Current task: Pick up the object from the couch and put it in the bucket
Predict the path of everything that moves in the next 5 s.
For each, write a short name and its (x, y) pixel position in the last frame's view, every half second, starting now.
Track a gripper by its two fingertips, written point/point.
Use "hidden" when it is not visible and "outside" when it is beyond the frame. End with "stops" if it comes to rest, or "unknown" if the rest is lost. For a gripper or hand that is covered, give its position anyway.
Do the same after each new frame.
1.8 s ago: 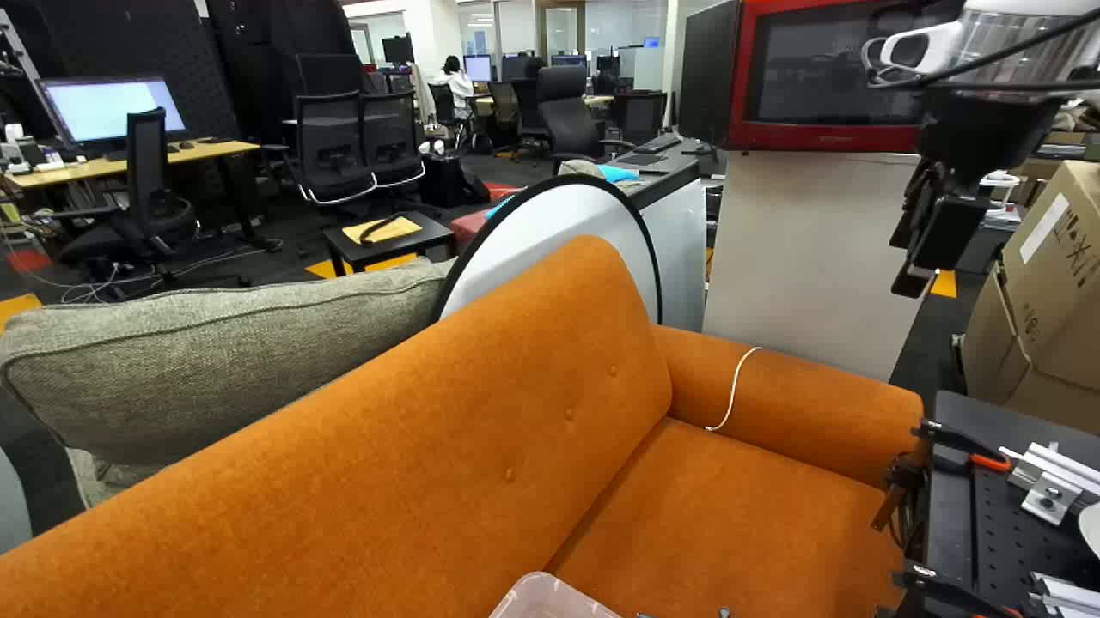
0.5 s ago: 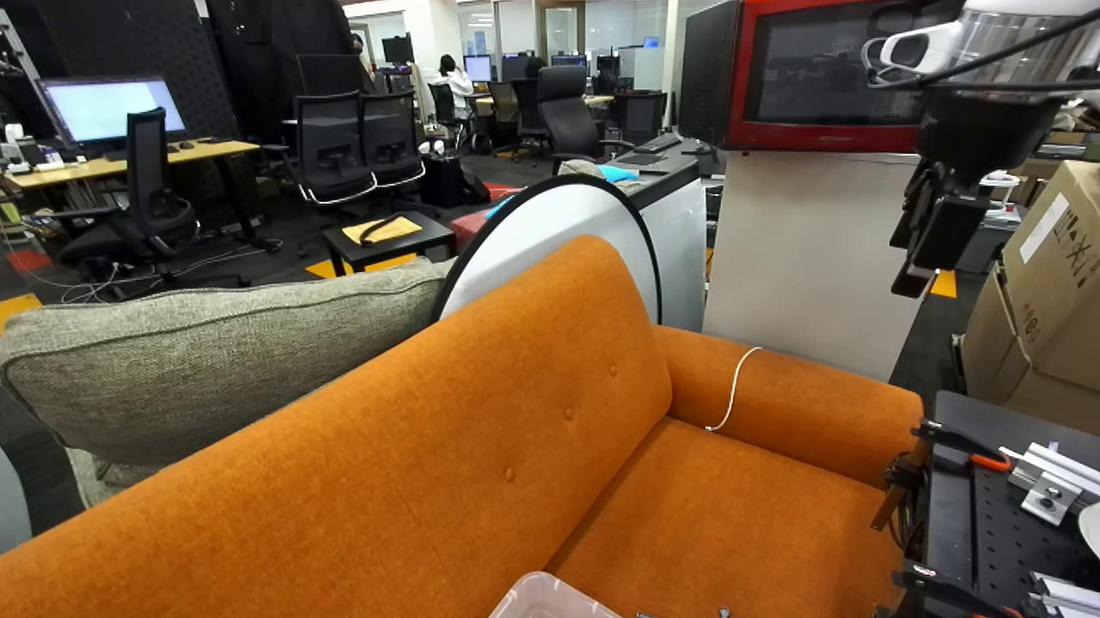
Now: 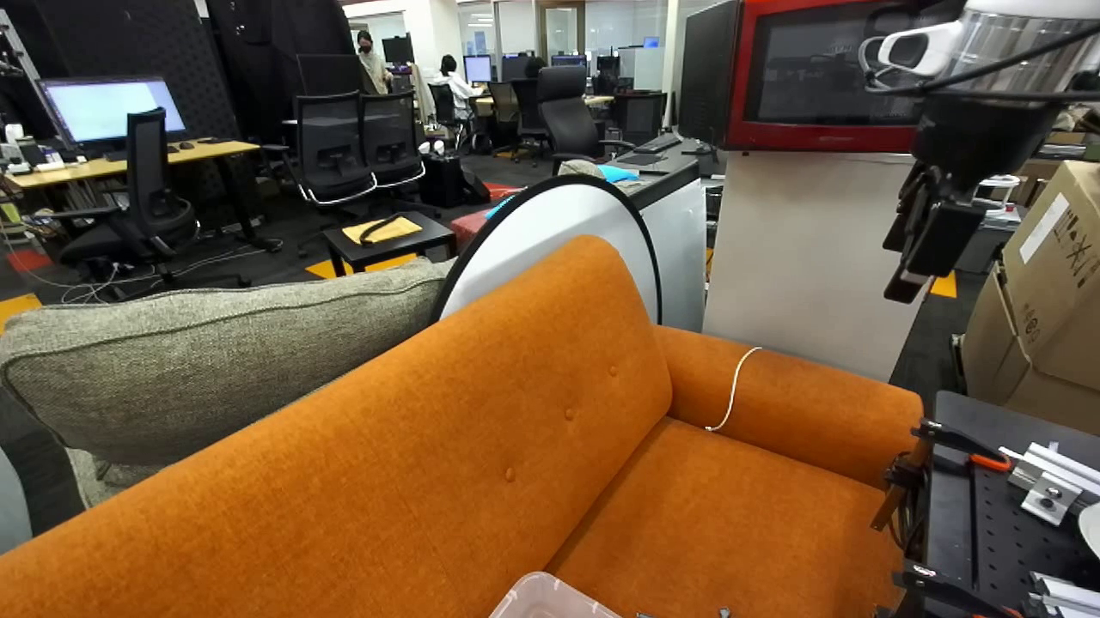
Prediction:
gripper: (891, 251)/(895, 297) (873, 265)/(874, 314) (872, 265)/(873, 314) (829, 307)/(832, 355) (801, 337)/(802, 386) (807, 349)/(808, 399) (801, 401)/(803, 450) (798, 403)/(800, 451) (791, 406)/(792, 454) (741, 464)/(741, 512) (728, 505)/(730, 556)

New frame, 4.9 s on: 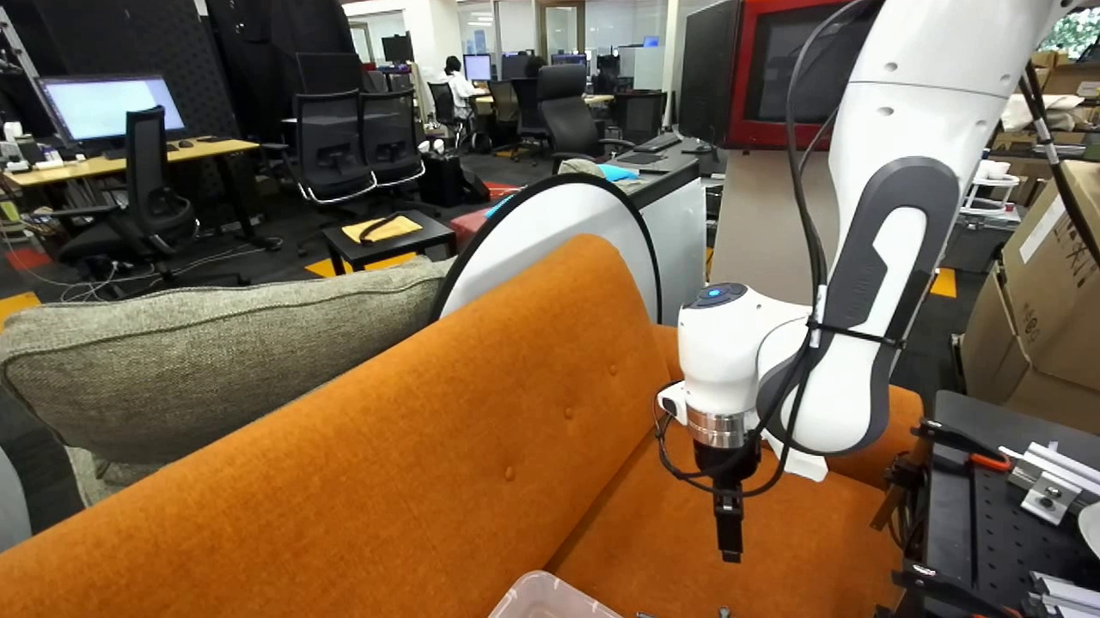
gray metal T-shaped rod: (667, 616) (667, 616) (667, 616) (667, 616) (667, 616) (667, 616) (667, 616) (667, 616) (667, 615) (660, 600) (638, 553)
gripper: (728, 506)/(731, 557) (728, 509)/(730, 560) (722, 545)/(723, 595) (715, 564)/(715, 613) (715, 567)/(715, 616) (717, 603)/outside (697, 616)/outside (695, 616)/outside outside (679, 611)/outside (635, 543)/(632, 553)

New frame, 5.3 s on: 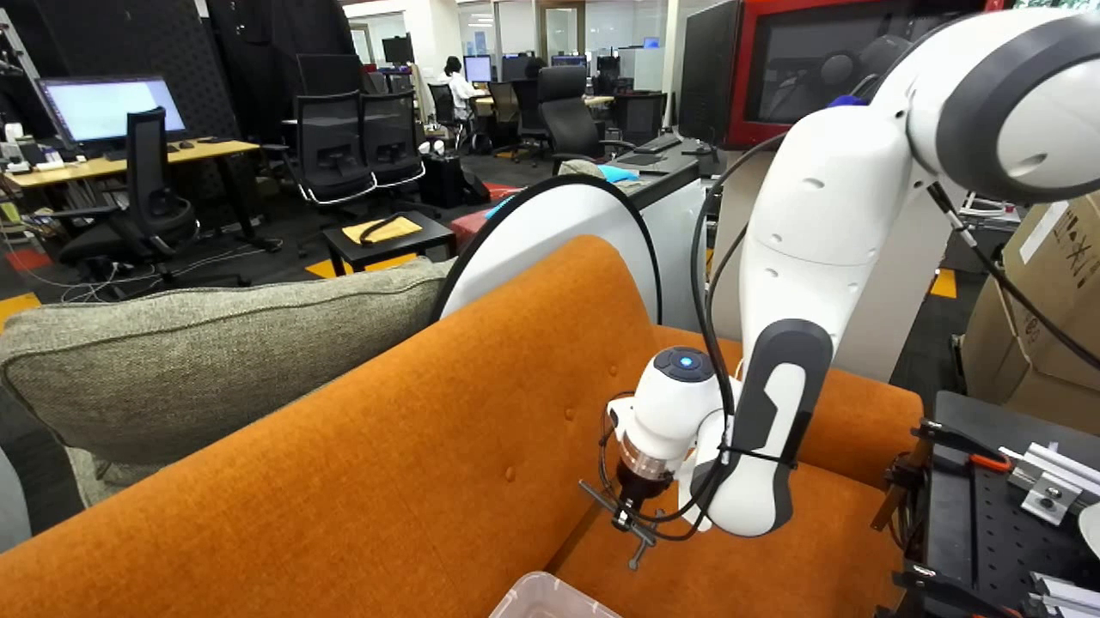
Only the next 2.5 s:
gray metal T-shaped rod: (622, 520) (595, 610) hidden hidden hidden hidden
gripper: (624, 516)/(620, 526) (606, 615)/outside outside outside outside unknown

